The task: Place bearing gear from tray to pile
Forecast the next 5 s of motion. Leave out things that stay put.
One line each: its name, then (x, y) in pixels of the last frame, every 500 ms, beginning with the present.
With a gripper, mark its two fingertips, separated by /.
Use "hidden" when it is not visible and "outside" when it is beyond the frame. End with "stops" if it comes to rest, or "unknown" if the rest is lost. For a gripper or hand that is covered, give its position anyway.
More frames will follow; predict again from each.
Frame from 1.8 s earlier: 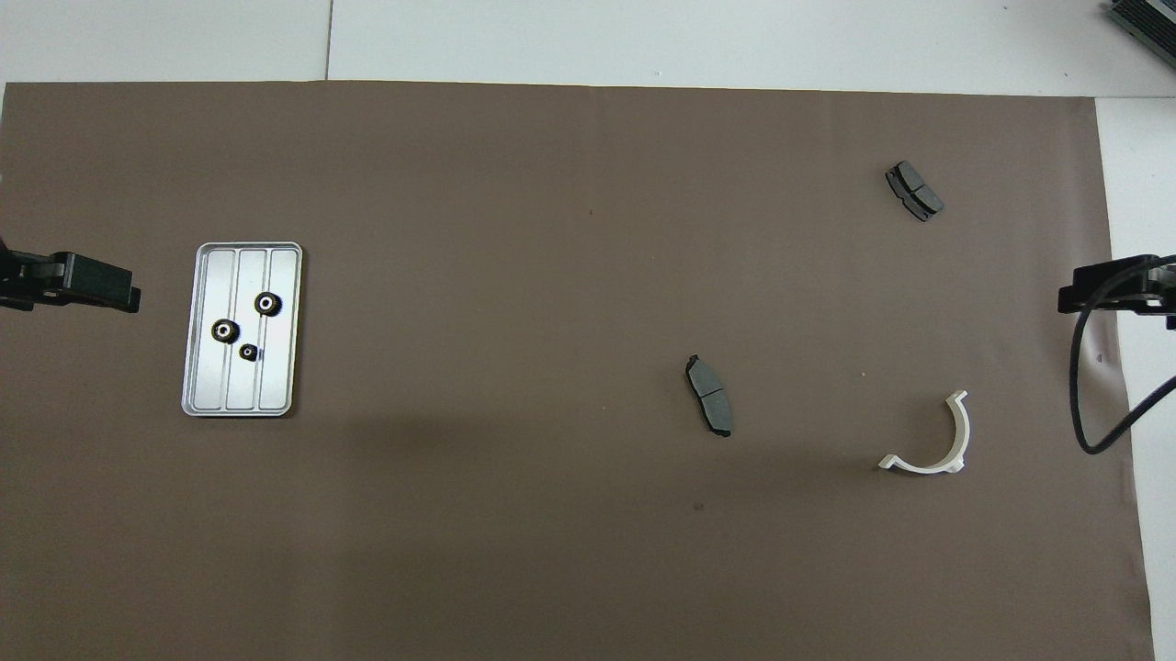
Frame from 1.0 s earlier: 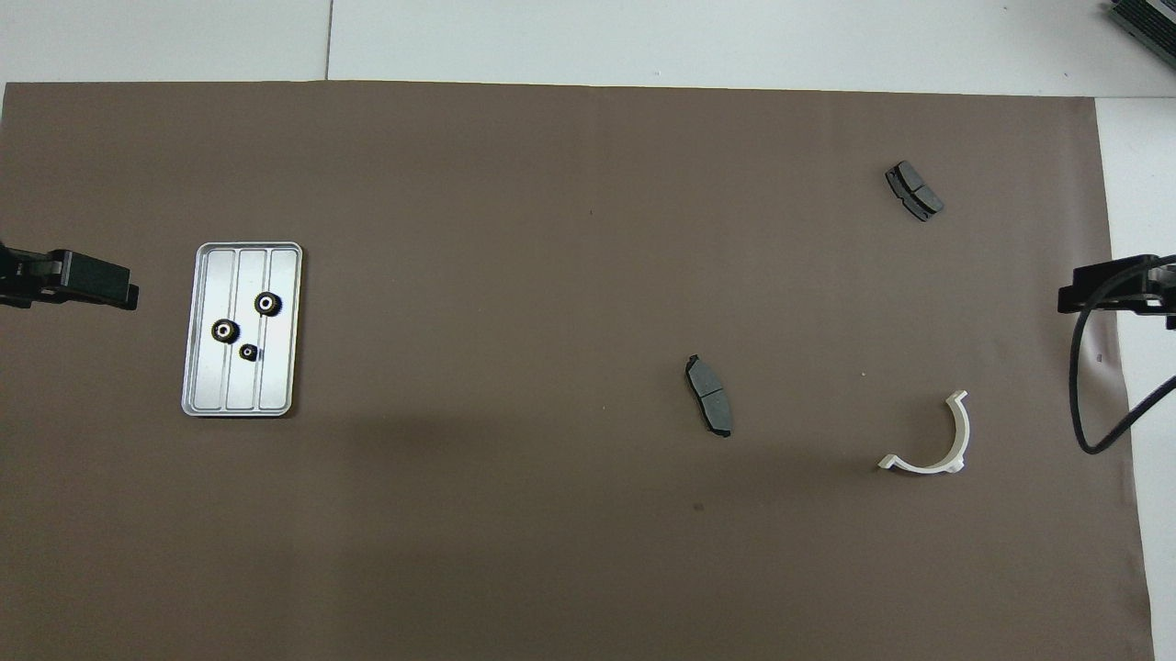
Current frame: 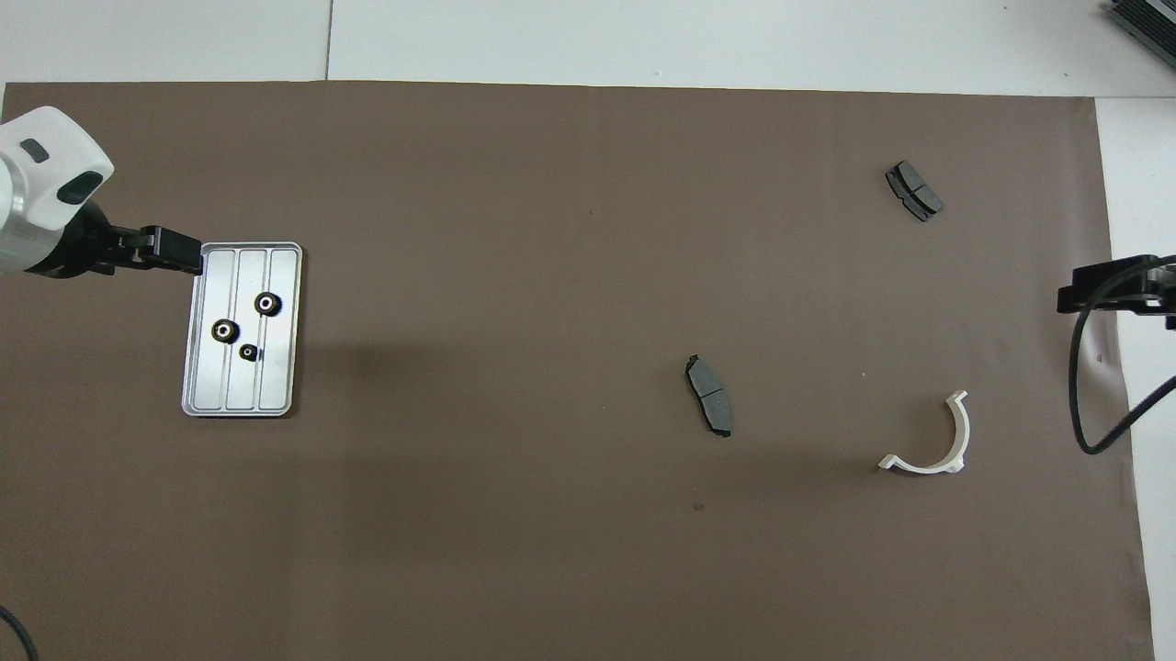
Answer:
black bearing gear: (268, 303) (268, 303) (268, 303) (268, 303) (268, 303) (268, 303) (280, 273) (422, 294) (571, 330) (560, 356) (560, 356)
robot's left gripper: (190, 262)/(106, 263) (230, 277)/(155, 278) (260, 281)/(192, 282) (276, 291)/(223, 294) (281, 306)/(236, 309) (272, 306)/(249, 308) (270, 275)/(247, 276) (424, 280)/(401, 287) (560, 350)/(538, 356) (572, 322)/(516, 340) (348, 257)/(281, 278)
robot's right gripper: (1169, 316)/(1067, 301) (1169, 316)/(1067, 301) (1169, 316)/(1067, 301) (1168, 316)/(1067, 301) (1168, 316)/(1067, 301) (1167, 316)/(1066, 301) (1167, 316)/(1066, 301) (1163, 316)/(1062, 301) (1064, 294)/(974, 286) (964, 278)/(885, 276) (796, 292)/(724, 289)

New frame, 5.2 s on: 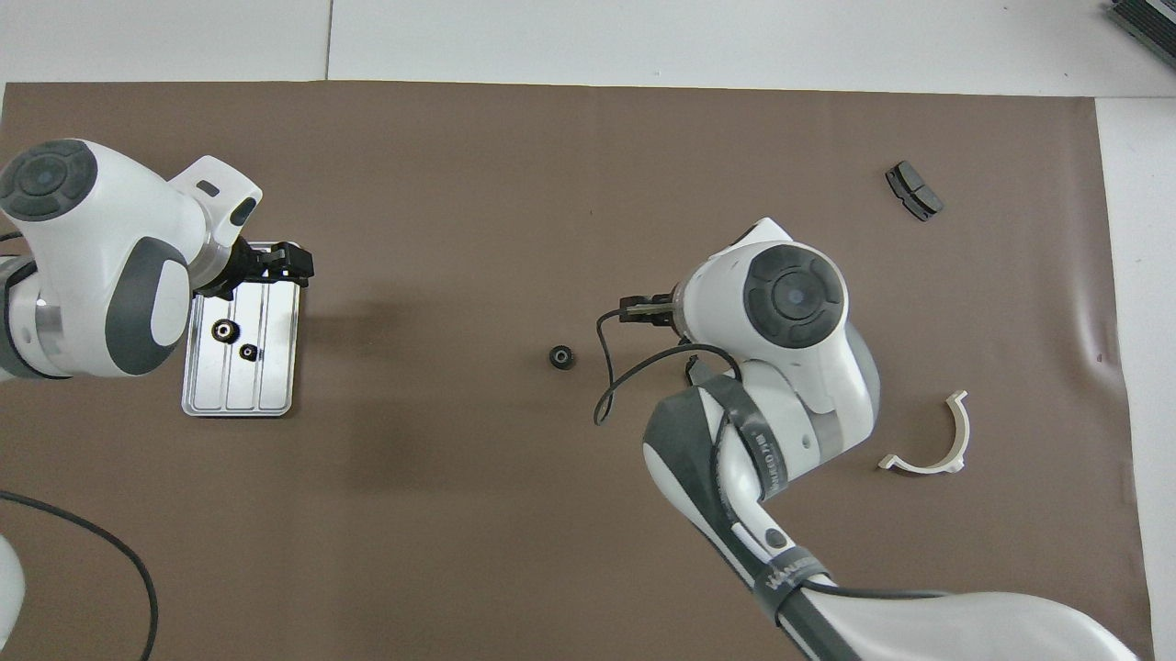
black bearing gear: (560, 356) hidden hidden hidden hidden hidden hidden hidden (884, 277) hidden (884, 277)
black bearing gear: (226, 330) (226, 330) (226, 330) (228, 316) (232, 278) (371, 272) (528, 314) hidden (546, 338) stops
robot's left gripper: (298, 274)/(230, 288) (258, 306)/(193, 320) (258, 323)/(201, 336) (245, 324)/(221, 329) (234, 289)/(209, 295) (349, 271)/(325, 279) (524, 322)/(500, 327) (555, 318)/(504, 328) (381, 258)/(314, 281) (275, 308)/(208, 314) (278, 349)/(229, 353)
robot's right gripper: (713, 310)/(644, 310) (596, 357)/(531, 361) (597, 351)/(535, 355) (574, 354)/(546, 358) (585, 348)/(561, 351) (764, 271)/(737, 273) (923, 267)/(898, 270) (907, 275)/(883, 277) (913, 267)/(865, 271) (790, 265)/(722, 263) (642, 328)/(574, 330)

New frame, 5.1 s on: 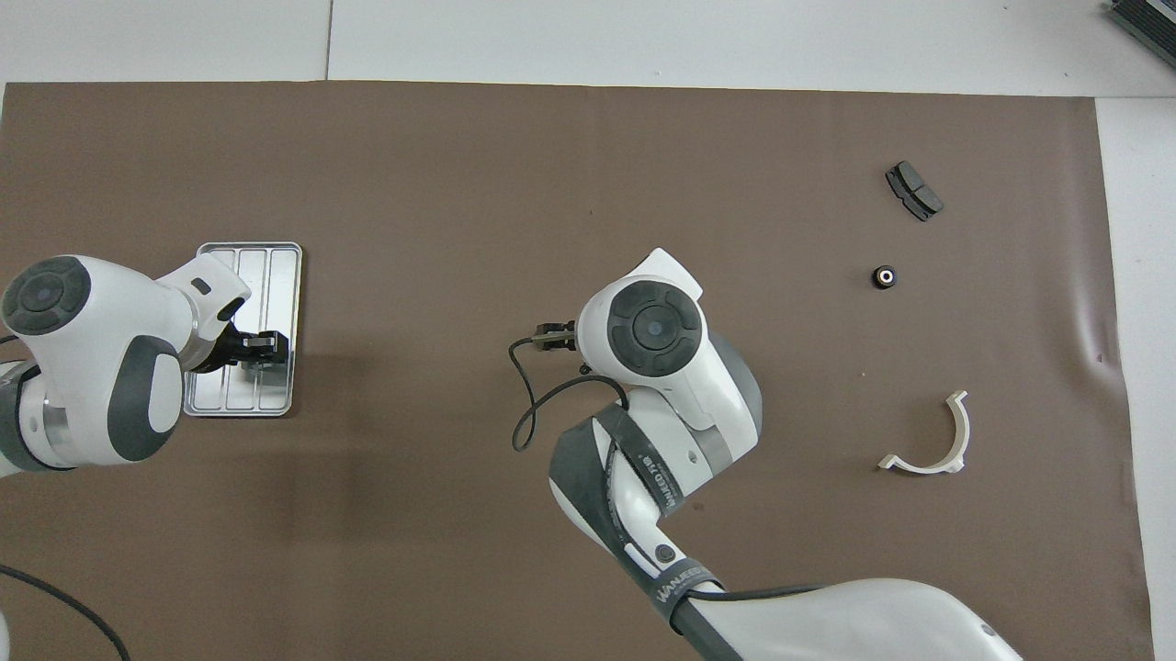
black bearing gear: (546, 338) hidden hidden hidden hidden hidden hidden hidden hidden hidden (827, 312)
small black bearing gear: (248, 351) (248, 351) (250, 349) (251, 334) (314, 294) (424, 283) (481, 292) (558, 331) (535, 338) stops
robot's left gripper: (276, 350)/(231, 354) (267, 344)/(233, 348) (261, 339)/(235, 342) (257, 336)/(240, 338) (292, 288)/(274, 292) (407, 290)/(390, 295) (462, 298)/(445, 302) (543, 328)/(516, 332) (505, 258)/(441, 276) (251, 214)/(174, 231) (149, 256)/(54, 264)
robot's right gripper: (629, 334)/(561, 336) (583, 345)/(521, 351) (579, 340)/(526, 346) (569, 334)/(535, 338) (561, 329)/(538, 332) (586, 311)/(563, 313) (756, 247)/(731, 251) (847, 273)/(823, 277) (843, 303)/(812, 308) (804, 283)/(738, 280) (658, 309)/(591, 306)

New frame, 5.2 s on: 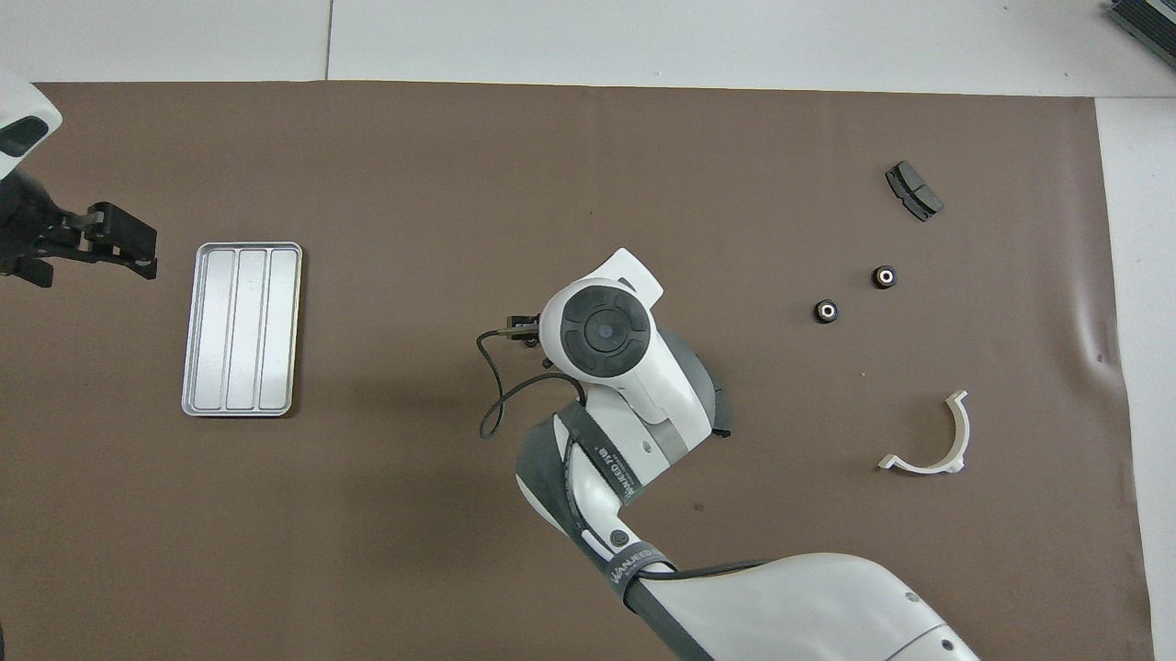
small black bearing gear: (529, 340) hidden hidden hidden hidden hidden hidden hidden hidden (823, 241) (823, 241)
robot's right gripper: (600, 326)/(535, 326) (570, 338)/(510, 344) (555, 343)/(514, 348) (555, 331)/(515, 337) (541, 331)/(523, 334) (547, 332)/(530, 334) (686, 241)/(668, 242) (846, 240)/(829, 242) (839, 242)/(822, 244) (839, 233)/(806, 237) (908, 199)/(841, 203)

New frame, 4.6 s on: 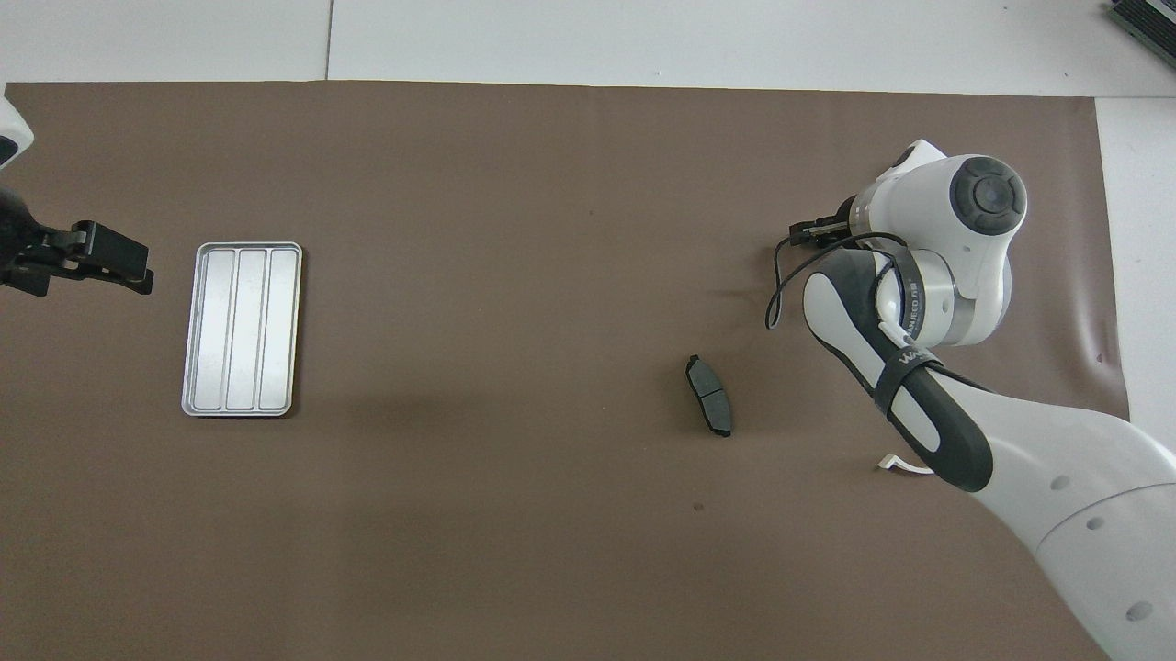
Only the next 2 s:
robot's left gripper: (140, 280)/(41, 284) (140, 280)/(41, 284) (140, 280)/(41, 284) (137, 258)/(37, 261) (138, 247)/(38, 250)
robot's right gripper: (844, 227)/(801, 233) (938, 203)/(867, 205) (1100, 273)/(1013, 266) outside/(1083, 330) (1174, 334)/(1074, 329)

